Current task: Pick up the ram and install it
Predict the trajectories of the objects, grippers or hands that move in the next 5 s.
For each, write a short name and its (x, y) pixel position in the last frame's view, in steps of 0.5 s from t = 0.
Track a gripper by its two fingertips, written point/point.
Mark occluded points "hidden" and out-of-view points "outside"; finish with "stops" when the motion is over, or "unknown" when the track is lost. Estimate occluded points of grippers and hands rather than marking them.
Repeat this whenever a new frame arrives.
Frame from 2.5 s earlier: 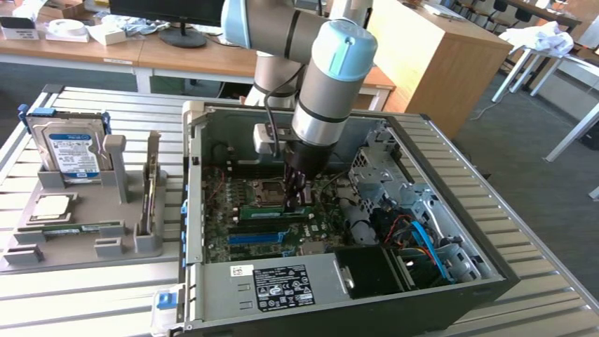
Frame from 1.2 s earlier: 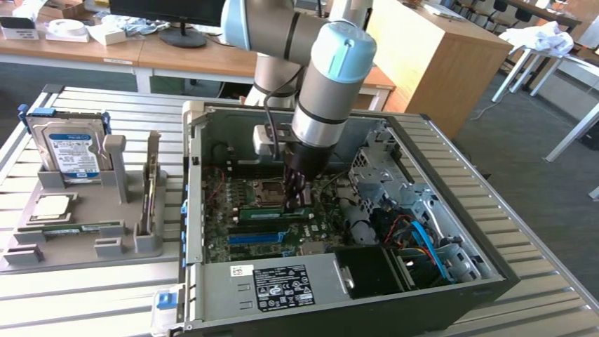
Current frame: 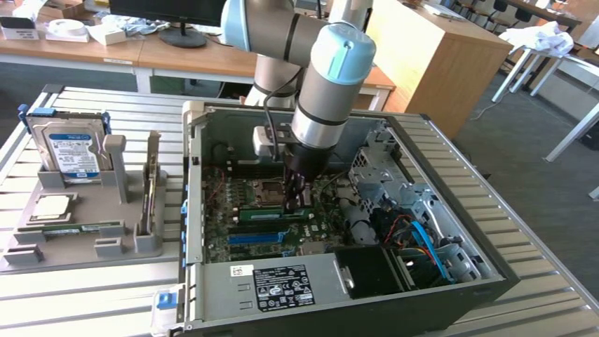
gripper: (287, 213)/(287, 213) (286, 210)/(288, 216) (286, 210)/(288, 216) (287, 207)/(288, 214) (289, 200)/(290, 207) (291, 194)/(292, 200) (293, 186)/(295, 192) (295, 177)/(297, 184) (298, 170)/(300, 176) (300, 162)/(302, 169) (301, 157)/(303, 163)

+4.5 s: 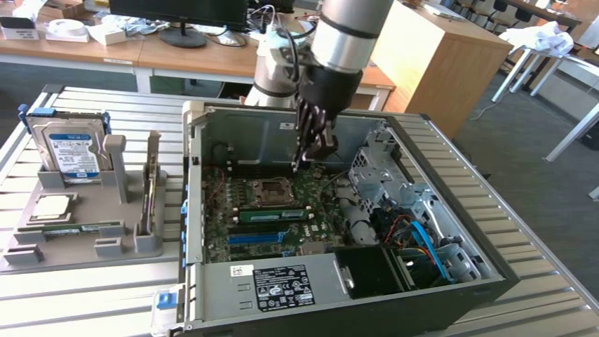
gripper: (300, 162)/(302, 169) (301, 157)/(303, 163) (303, 152)/(305, 158) (304, 147)/(306, 153) stops

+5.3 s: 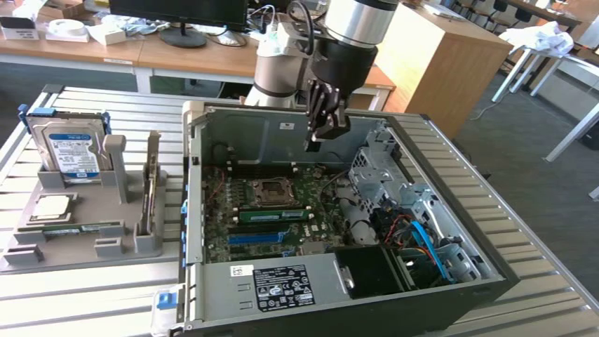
gripper: (309, 150)/(309, 150) (316, 150)/(316, 150) (322, 150)/(322, 150) (328, 150)/(328, 150) (328, 150)/(328, 150) (328, 151)/(328, 151) (328, 153)/(328, 153) (327, 156)/(327, 156) (326, 160)/(326, 160) (324, 164)/(324, 165) (323, 168)/(323, 168)

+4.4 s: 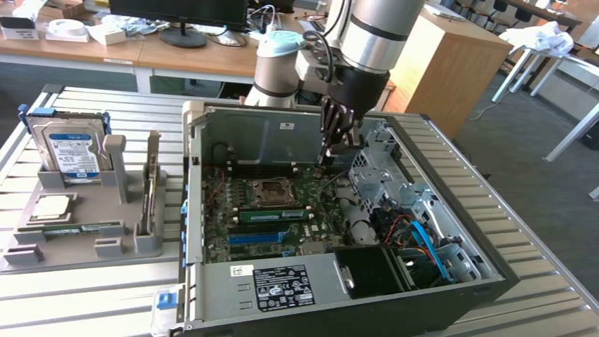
gripper: (324, 164)/(324, 164) (323, 167)/(323, 167) (322, 172)/(322, 172) (321, 175)/(321, 175) (320, 178)/(320, 178) (318, 181)/(318, 181) (317, 185)/(317, 185) (316, 189)/(316, 189) (315, 192)/(315, 192) (314, 195)/(314, 195) (313, 198)/(313, 198)

